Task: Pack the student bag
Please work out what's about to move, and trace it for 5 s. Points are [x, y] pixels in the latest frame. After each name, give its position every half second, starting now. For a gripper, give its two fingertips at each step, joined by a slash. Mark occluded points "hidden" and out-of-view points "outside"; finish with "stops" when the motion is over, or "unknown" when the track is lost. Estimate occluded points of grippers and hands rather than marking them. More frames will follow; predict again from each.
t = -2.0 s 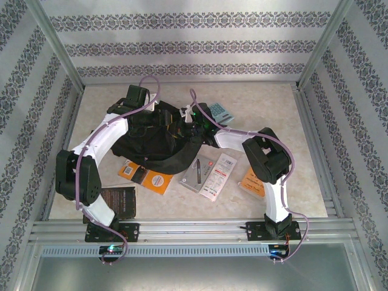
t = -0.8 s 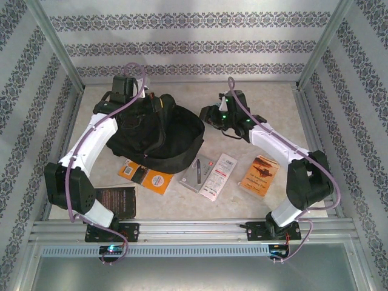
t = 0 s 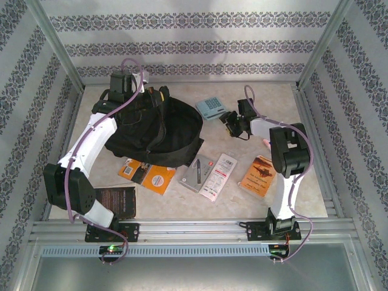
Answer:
black backpack: [154, 129] [154, 129] [154, 129] [154, 129] [152, 125] [153, 125] [154, 123] [154, 122] [154, 121] [155, 126] [155, 127]
light blue calculator: [211, 109] [211, 109] [210, 108] [209, 106] [220, 99] [196, 99] hidden hidden hidden hidden hidden
robot's left gripper: [161, 97]/[162, 97] [160, 97]/[161, 97] [160, 96]/[160, 96] [159, 96]/[159, 96] [159, 92]/[159, 92] [162, 92]/[162, 92] [164, 89]/[165, 89] [168, 87]/[168, 87] [164, 83]/[164, 83] [158, 90]/[158, 90] [166, 101]/[166, 101]
robot's right gripper: [222, 121]/[227, 129] [219, 114]/[223, 121] [212, 112]/[216, 120] [213, 114]/[213, 116] [225, 108]/[225, 109] [208, 106]/[209, 106] [189, 123]/[190, 124] [161, 117]/[163, 118] [155, 112]/[164, 119] [188, 103]/[197, 106] [265, 130]/[278, 141]

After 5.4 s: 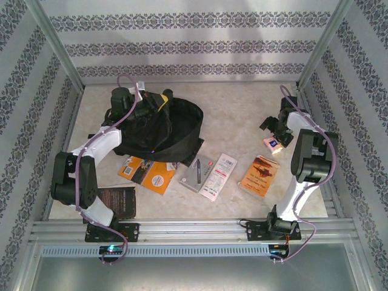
black backpack: [155, 127] [155, 127] [155, 127] [155, 127] [155, 127] [155, 127] [156, 126] [156, 123] [155, 119] [155, 119] [158, 125]
pink packaged eraser: [273, 145] [266, 145] [256, 142] [252, 141] [253, 142] [253, 135] [221, 121] [184, 123] [168, 120] [154, 132] hidden
robot's left gripper: [166, 99]/[167, 99] [167, 99]/[167, 99] [167, 99]/[167, 99] [167, 99]/[167, 99] [167, 99]/[167, 99] [166, 97]/[166, 97] [164, 91]/[164, 91] [163, 84]/[164, 84] [166, 77]/[166, 77] [161, 78]/[161, 77] [156, 86]/[156, 85]
robot's right gripper: [265, 130]/[280, 142] [259, 134]/[272, 149] [250, 125]/[266, 138] [249, 133]/[261, 147] [250, 137]/[257, 148] [251, 131]/[258, 139] [207, 105]/[215, 109] [173, 118]/[181, 120] [154, 108]/[166, 115] [157, 111]/[168, 118] [187, 110]/[200, 111]

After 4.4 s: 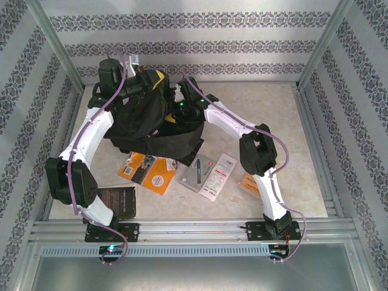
black backpack: [154, 118] [158, 124] [158, 126] [158, 128] [156, 127] [150, 126] stops
grey box with pen picture: [198, 173] [198, 173] [198, 173] [198, 173] [198, 173] [198, 173] [198, 173] [199, 167] [199, 149] [194, 137] [188, 129]
robot's left gripper: [162, 76]/[162, 76] [156, 85]/[156, 85] [158, 93]/[159, 93] [157, 100]/[157, 100] [148, 100]/[148, 100] [135, 97]/[135, 97] [136, 97]/[136, 96] [148, 102]/[151, 97] [155, 113]/[163, 108] [171, 148]/[181, 146] [175, 145]/[184, 143]
robot's right gripper: [154, 111]/[165, 118] [180, 108]/[193, 111] [210, 134]/[225, 136] [204, 160]/[219, 167] [193, 164]/[212, 172] [191, 164]/[210, 176] [191, 166]/[207, 176] [193, 160]/[208, 168] [191, 144]/[207, 147] [188, 122]/[202, 131] [181, 121]/[194, 131]

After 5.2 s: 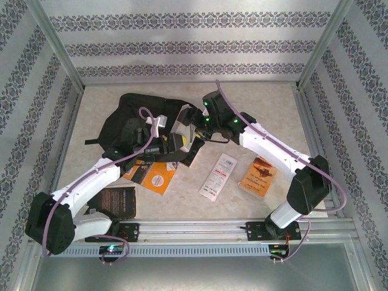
grey box with pen picture: [187, 129] [186, 129] [187, 129] [190, 133] [192, 129] [203, 125] [222, 131] [233, 133] [222, 131] [197, 123] [184, 118]
robot's left gripper: [179, 142]/[186, 141] [181, 142]/[185, 141] [180, 143]/[181, 142] [184, 146]/[183, 145] [184, 143]/[183, 142] [173, 128]/[177, 127] [174, 127]/[188, 131] [184, 126]/[196, 132] [188, 127]/[188, 127] [158, 101]/[159, 101] [160, 102]/[160, 102]
robot's right gripper: [179, 121]/[192, 131] [180, 118]/[195, 131] [200, 113]/[213, 117] [192, 129]/[198, 131] [194, 122]/[195, 125] [213, 116]/[215, 119] [232, 126]/[236, 130] [239, 129]/[243, 133] [235, 130]/[239, 134] [204, 116]/[208, 120] [190, 105]/[193, 110]

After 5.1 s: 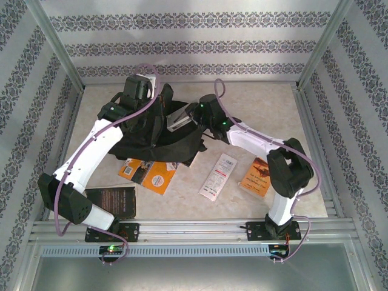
black backpack: [156, 127] [155, 121] [153, 113] [154, 119] [155, 126] stops
grey box with pen picture: [182, 117] [174, 120] hidden hidden hidden hidden hidden hidden hidden hidden hidden
robot's left gripper: [160, 101]/[160, 101] [160, 94]/[161, 94] [161, 85]/[162, 85] [154, 91]/[155, 91] [166, 108]/[166, 108] [186, 130]/[197, 131] [207, 150]/[219, 155] [208, 170]/[215, 172] [208, 171]/[212, 171] [208, 171]/[210, 171] [208, 170]/[209, 170]
robot's right gripper: [188, 110]/[191, 115] [174, 113]/[177, 119] [151, 103]/[157, 116] [157, 112]/[167, 122] [187, 115]/[197, 118] [217, 151]/[229, 154] [224, 162]/[235, 168] [224, 167]/[235, 174] [219, 163]/[228, 169] [215, 160]/[223, 166] [215, 161]/[220, 165]

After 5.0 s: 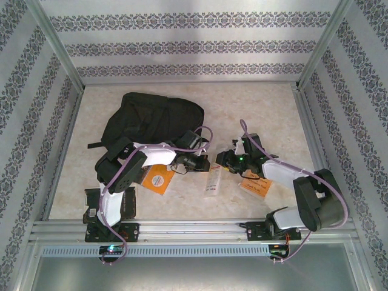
long white stationery pack: [215, 173] [222, 170] [212, 157] [202, 157] [196, 147] [187, 126] [184, 123] [189, 124] [217, 126] [241, 133] [240, 134]
robot's left gripper: [208, 170]/[209, 170] [201, 167]/[208, 167] [184, 141]/[195, 140] [193, 142]/[195, 141] [195, 133]/[195, 132] [173, 110]/[173, 110] [169, 111]/[169, 111] [169, 112]/[169, 112] [174, 114]/[182, 111] [186, 125]/[198, 130] [189, 127]/[190, 128]
robot's right gripper: [215, 161]/[220, 165] [224, 163]/[225, 163] [213, 149]/[214, 149] [202, 151]/[202, 151] [200, 147]/[204, 147] [203, 135]/[206, 139] [198, 132]/[198, 135] [197, 134]/[197, 135] [230, 133]/[230, 133] [245, 140]/[246, 141] [240, 142]/[241, 142]

